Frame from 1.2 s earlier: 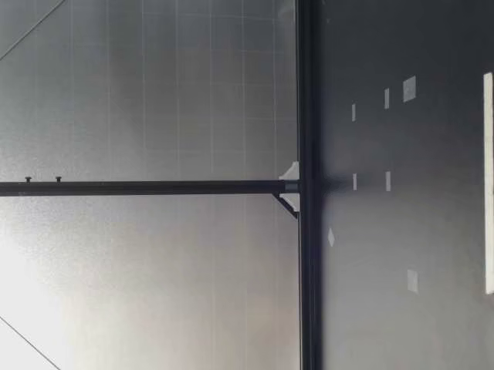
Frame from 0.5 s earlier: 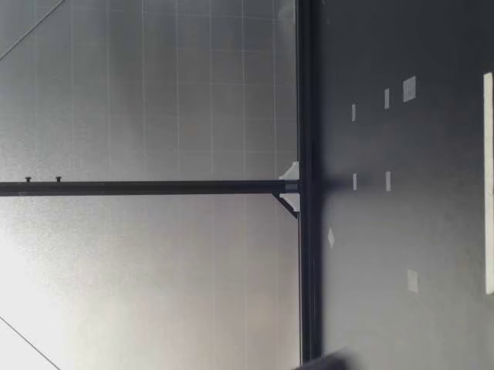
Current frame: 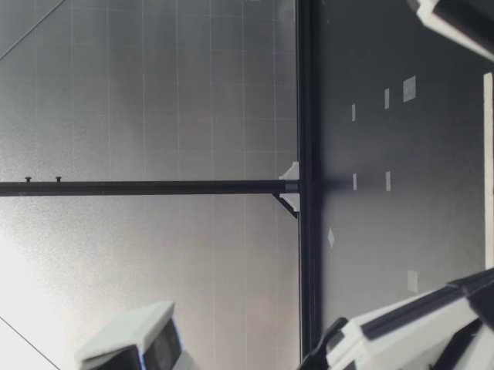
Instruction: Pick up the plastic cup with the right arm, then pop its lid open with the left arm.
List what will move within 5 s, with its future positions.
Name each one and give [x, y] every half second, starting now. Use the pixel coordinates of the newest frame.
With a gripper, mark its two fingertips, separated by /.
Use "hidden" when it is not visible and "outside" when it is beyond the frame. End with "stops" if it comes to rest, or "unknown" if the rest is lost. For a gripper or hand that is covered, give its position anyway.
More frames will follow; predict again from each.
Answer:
clear plastic cup: hidden hidden hidden hidden hidden hidden hidden [295, 129] [288, 152] [281, 174] [274, 197]
clear round plastic lid: hidden hidden hidden hidden hidden hidden hidden [264, 139] [257, 160] [250, 180] [242, 201]
left gripper: outside outside outside outside outside outside outside [264, 281]/[272, 284] [217, 271]/[266, 270] [170, 261]/[260, 257] [123, 251]/[254, 244]
right gripper: outside outside outside outside outside outside outside [314, 126]/[301, 134] [310, 159]/[298, 161] [305, 192]/[295, 189] [301, 225]/[292, 216]

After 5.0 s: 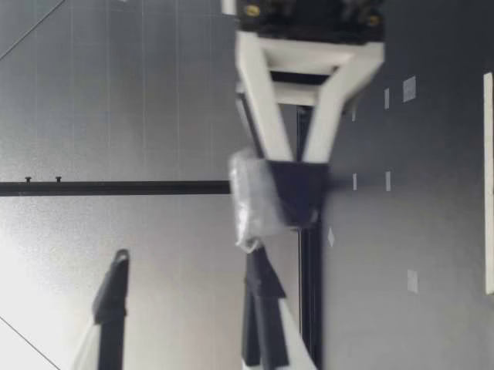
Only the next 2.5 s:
clear plastic cup: [274, 197] [370, 186] [228, 144] [222, 137] [216, 129] [211, 123]
clear round plastic lid: [242, 201] [291, 76] [381, 22] stops
left gripper: [123, 251]/[254, 244] [87, 261]/[217, 240] [161, 300]/[218, 266] [189, 292]/[220, 258] [216, 284]/[221, 251] [238, 277]/[222, 244]
right gripper: [301, 225]/[292, 216] [405, 207]/[384, 203] [249, 166]/[252, 180] [244, 159]/[247, 172] [238, 152]/[242, 165] [233, 146]/[239, 160]

